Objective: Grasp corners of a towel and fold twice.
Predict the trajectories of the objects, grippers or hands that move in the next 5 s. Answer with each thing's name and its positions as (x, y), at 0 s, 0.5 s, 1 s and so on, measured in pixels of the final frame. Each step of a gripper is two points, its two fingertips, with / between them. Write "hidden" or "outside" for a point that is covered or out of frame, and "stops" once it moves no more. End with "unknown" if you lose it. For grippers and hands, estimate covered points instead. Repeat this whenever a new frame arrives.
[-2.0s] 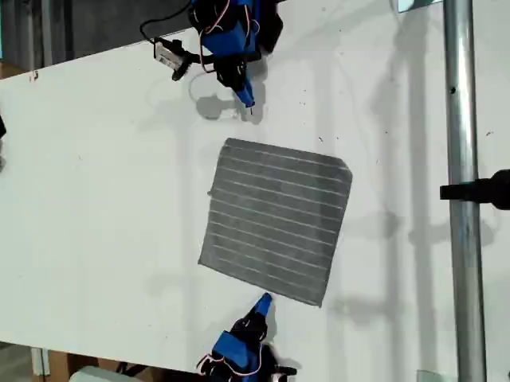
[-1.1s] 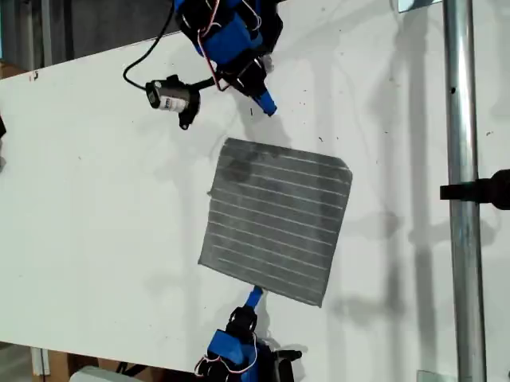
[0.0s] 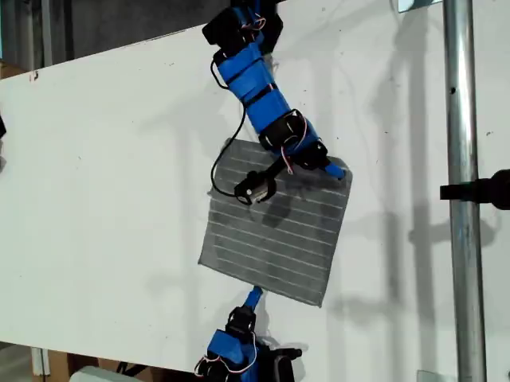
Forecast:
robot's left gripper: (260, 286)/(260, 286) (260, 286)/(260, 286) (254, 290)/(254, 290) (269, 304)/(269, 304) (284, 302)/(270, 308) (297, 296)/(280, 303) (308, 291)/(294, 298) (297, 302)/(297, 302) (298, 300)/(283, 305) stops
robot's right gripper: (312, 154)/(334, 173) (319, 160)/(324, 164) (310, 177)/(310, 177) (307, 178)/(307, 178) (308, 181)/(308, 181) (309, 182)/(309, 183) (309, 183)/(309, 183) (309, 183)/(309, 183) (313, 173)/(324, 182) (320, 154)/(340, 169) (324, 169)/(329, 174)

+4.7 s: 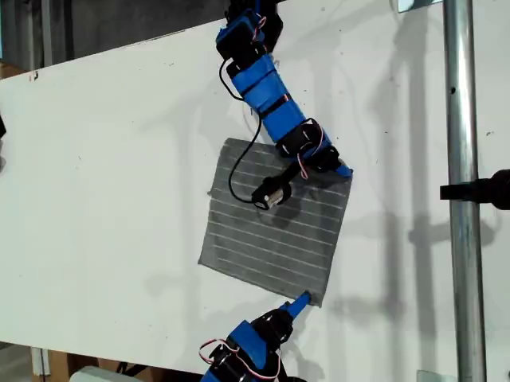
robot's left gripper: (297, 301)/(282, 307) (297, 301)/(282, 308) (282, 303)/(275, 306) (297, 300)/(282, 306) (302, 299)/(284, 307) (314, 289)/(302, 297) (313, 291)/(311, 292) (305, 301)/(290, 308) (307, 299)/(292, 308) (312, 293)/(302, 300) (316, 289)/(315, 289)
robot's right gripper: (323, 157)/(342, 173) (324, 168)/(324, 169) stops

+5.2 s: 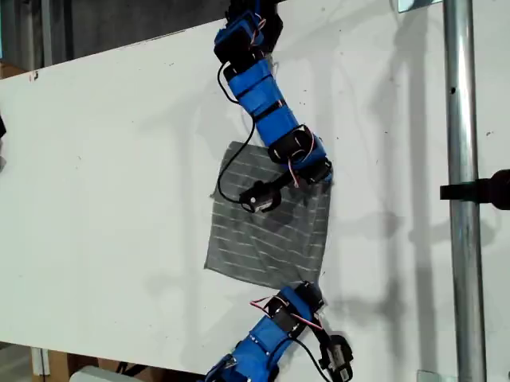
gray striped towel: (271, 220) (276, 215) (262, 213) (246, 210) (246, 210) (247, 211) (247, 211) (246, 211) (246, 211) (245, 214) (245, 218)
robot's left gripper: (319, 288)/(318, 288) (315, 291)/(314, 292) (266, 277)/(265, 278) (225, 262)/(225, 263) (227, 260)/(226, 261) (244, 266)/(244, 266) (241, 275)/(229, 283) (241, 288)/(234, 290) (253, 297)/(249, 296) stops
robot's right gripper: (323, 171)/(323, 172) (326, 165)/(326, 165) (273, 146)/(273, 146) (236, 138)/(236, 138) (238, 141)/(238, 142) (264, 149)/(264, 149) (261, 137)/(265, 152) (265, 110)/(267, 131) (271, 118)/(265, 140) (262, 140)/(256, 162) (257, 163)/(255, 169)

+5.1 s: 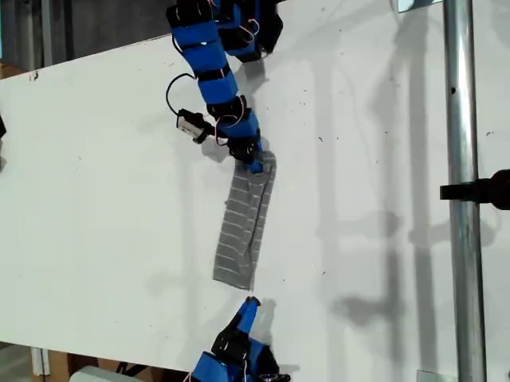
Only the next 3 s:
gray striped towel: (245, 220) (263, 154) (259, 193) stops
robot's left gripper: (255, 299)/(251, 298) (255, 299)/(251, 298) (256, 299)/(252, 298) (256, 298)/(252, 297) (263, 290)/(258, 291) (268, 286)/(264, 288) (270, 295)/(264, 297)
robot's right gripper: (259, 160)/(259, 162) (265, 96)/(265, 97) (261, 175)/(261, 176) (237, 200)/(236, 215) (220, 146)/(218, 152) (253, 99)/(252, 99) (250, 95)/(249, 98)

